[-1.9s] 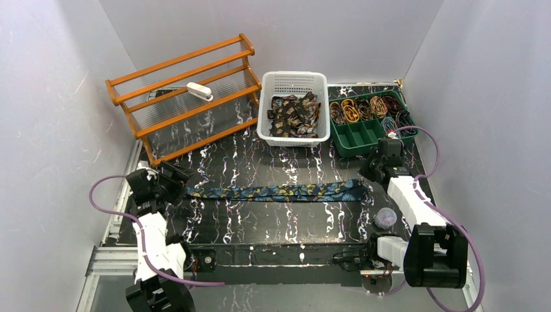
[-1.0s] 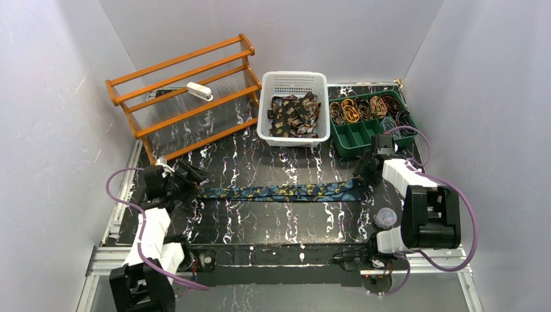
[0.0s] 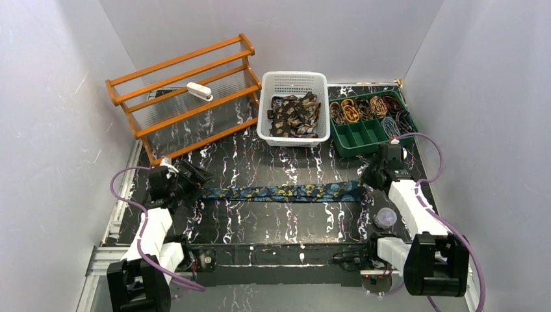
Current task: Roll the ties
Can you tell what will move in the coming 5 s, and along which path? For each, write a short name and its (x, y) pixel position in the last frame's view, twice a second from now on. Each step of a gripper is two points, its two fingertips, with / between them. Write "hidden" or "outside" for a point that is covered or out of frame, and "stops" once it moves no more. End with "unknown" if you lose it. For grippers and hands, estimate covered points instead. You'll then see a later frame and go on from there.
blue floral tie: (291, 192) (292, 192) (292, 193) (304, 188) (312, 184) stops
left gripper: (211, 177)/(201, 191) (212, 176)/(202, 190) (220, 178)/(207, 192) (223, 178)/(209, 192) (229, 185)/(217, 196) (232, 192)/(222, 200) (229, 195)/(221, 202) (226, 198)/(220, 205) (221, 197)/(216, 204) stops
right gripper: (360, 178)/(368, 185) (353, 169)/(363, 178) (314, 190)/(326, 195) (325, 187)/(336, 194) (345, 175)/(355, 184) (338, 174)/(348, 181) (325, 177)/(335, 183) (311, 180)/(322, 184) (307, 182)/(317, 184) (300, 182)/(310, 185) (265, 194)/(275, 197)

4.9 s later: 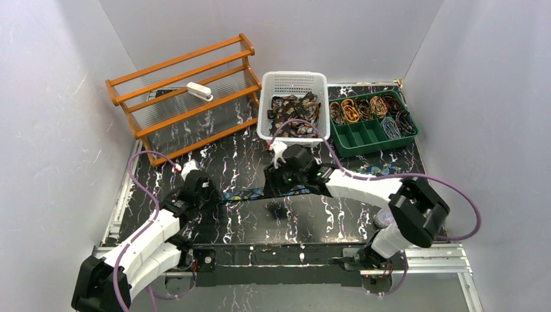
left gripper: (221, 197)/(215, 205) (221, 197)/(214, 205) (220, 197)/(213, 206) (220, 198)/(213, 206) (219, 198)/(212, 206) (217, 198)/(211, 205) (217, 195)/(212, 203) (219, 189)/(214, 198) (220, 185)/(214, 194) (217, 188)/(212, 196) (216, 190)/(211, 198)
right gripper: (265, 194)/(275, 196) (261, 195)/(270, 198) (256, 196)/(265, 199) (253, 196)/(262, 200) (252, 196)/(261, 200) (250, 196)/(258, 200) (248, 196)/(257, 200) (247, 196)/(255, 199) (245, 196)/(254, 199) (237, 197)/(246, 200) (229, 198)/(237, 202)

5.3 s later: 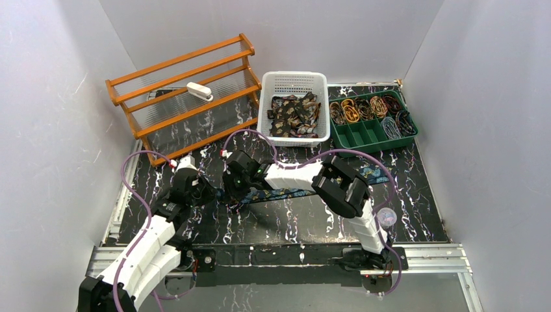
blue floral tie: (305, 189) (307, 189) (308, 189) (312, 188) (316, 187) (318, 186) (314, 187) (310, 188) stops
left gripper: (218, 190)/(214, 198) (220, 190)/(216, 198) (225, 188)/(220, 197) (237, 189)/(232, 198) (250, 190)/(244, 200) (257, 191)/(251, 201) (248, 189)/(242, 199) (239, 188)/(233, 197) (235, 188)/(229, 197) (236, 192)/(230, 201) (239, 196)/(231, 206)
right gripper: (227, 198)/(236, 202) (232, 189)/(242, 191) (247, 196)/(255, 198) (257, 192)/(266, 195) (267, 187)/(277, 191) (272, 185)/(283, 189) (264, 187)/(275, 192) (255, 190)/(267, 194) (251, 193)/(263, 197) (255, 195)/(265, 198) (258, 195)/(269, 199)

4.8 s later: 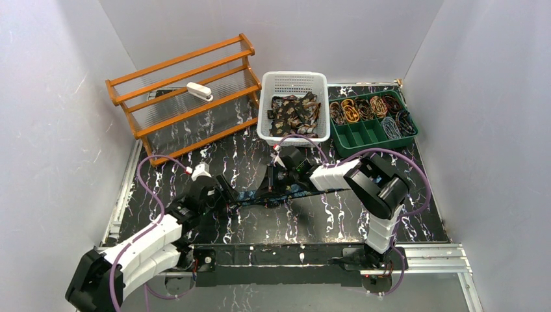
left gripper: (238, 196)/(231, 205) (241, 198)/(232, 207) (240, 199)/(232, 207) (239, 200)/(232, 208) (240, 200)/(233, 208) (243, 198)/(234, 208) (242, 199)/(234, 208) (240, 200)/(233, 208) (237, 200)/(231, 208) (233, 201)/(227, 208) (227, 199)/(222, 207)

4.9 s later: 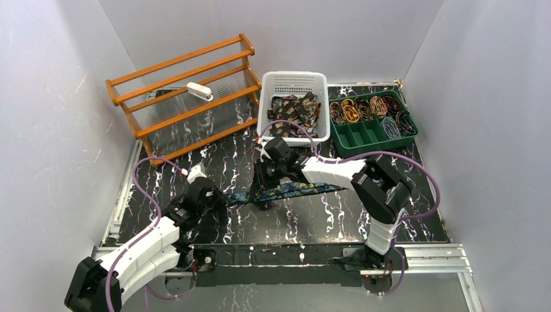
left gripper: (227, 199)/(222, 207) (224, 199)/(219, 206) (222, 198)/(217, 206) (220, 195)/(215, 204) (220, 192)/(216, 200) (222, 188)/(217, 196) (228, 186)/(223, 195) (238, 185)/(231, 195) (251, 184)/(241, 196) (266, 186)/(258, 199) (280, 188)/(272, 201)
right gripper: (251, 191)/(261, 192) (266, 188)/(275, 190) (257, 186)/(267, 187) (247, 186)/(259, 188) (236, 193)/(247, 195) (233, 195)/(243, 197) (232, 194)/(242, 197) (244, 189)/(255, 193) (268, 181)/(279, 185) (277, 179)/(289, 184) (282, 181)/(294, 186)

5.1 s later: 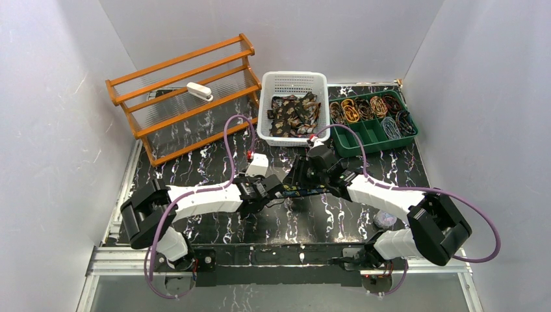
blue floral tie: (310, 189) (299, 190) (293, 190) (291, 190) (291, 190) (290, 190) (288, 190) (281, 190) (271, 191) (257, 194) (244, 199)
left gripper: (283, 189)/(275, 201) (260, 178)/(252, 195) (243, 181)/(233, 193) (230, 186)/(223, 196) (231, 188)/(224, 197) (232, 189)/(225, 198) (230, 189)/(223, 199) (225, 191)/(216, 201) (222, 192)/(212, 203) stops
right gripper: (283, 182)/(295, 187) (277, 183)/(291, 187) (262, 186)/(275, 190) (249, 190)/(262, 194) (248, 190)/(261, 193) (247, 189)/(260, 193) (250, 186)/(263, 191) (253, 186)/(265, 196) (252, 190)/(258, 203) (245, 191)/(247, 208) (245, 194)/(247, 211)

